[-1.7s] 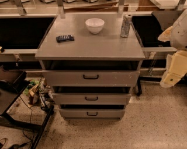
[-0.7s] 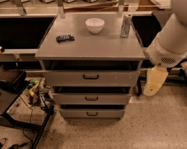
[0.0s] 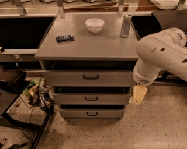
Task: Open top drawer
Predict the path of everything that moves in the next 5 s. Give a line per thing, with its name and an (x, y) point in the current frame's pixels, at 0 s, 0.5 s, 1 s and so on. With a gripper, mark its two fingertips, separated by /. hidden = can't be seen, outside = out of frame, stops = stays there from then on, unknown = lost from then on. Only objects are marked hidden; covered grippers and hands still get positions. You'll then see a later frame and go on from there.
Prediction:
gray drawer with black handle: (91, 74) (91, 74) (91, 74) (91, 74) (91, 74) (91, 74) (91, 74) (91, 75) (91, 76) (91, 77) (91, 78)
robot gripper with yellow fingers: (136, 104)/(135, 69) (131, 103)/(130, 71) (126, 103)/(125, 73) (122, 99)/(121, 71) (118, 96)/(118, 70) (117, 93)/(118, 69) (118, 89)/(119, 70) (120, 85)/(120, 72) (122, 82)/(122, 78) (124, 84)/(124, 80) (124, 85)/(124, 81)

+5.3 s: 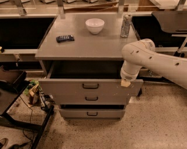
gray drawer with black handle: (91, 79) (91, 80) (91, 82) (90, 84) (90, 85) (90, 85) (90, 85) (90, 85) (90, 85) (90, 87) (90, 90)
robot gripper with yellow fingers: (125, 86)/(124, 82) (125, 88)/(124, 84) (126, 92)/(125, 88) (126, 96)/(125, 92) (126, 99)/(126, 92) (126, 100)/(126, 89) (125, 102)/(126, 86) (125, 108)/(125, 85) (124, 113)/(124, 84) (124, 116)/(124, 93) (125, 113)/(124, 103)

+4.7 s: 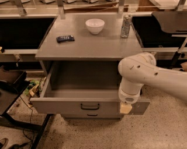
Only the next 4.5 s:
gray drawer with black handle: (90, 88) (90, 91) (90, 92) (90, 92) (90, 92) (90, 93) (89, 94) (89, 97) stops
robot gripper with yellow fingers: (125, 113)/(124, 98) (125, 113)/(124, 106) (125, 113)/(124, 109) (125, 115)/(124, 106) (124, 120)/(124, 100) (126, 127)/(125, 95) (125, 136)/(125, 104) (126, 138)/(125, 105) (128, 135)/(126, 99) (130, 127)/(127, 89)

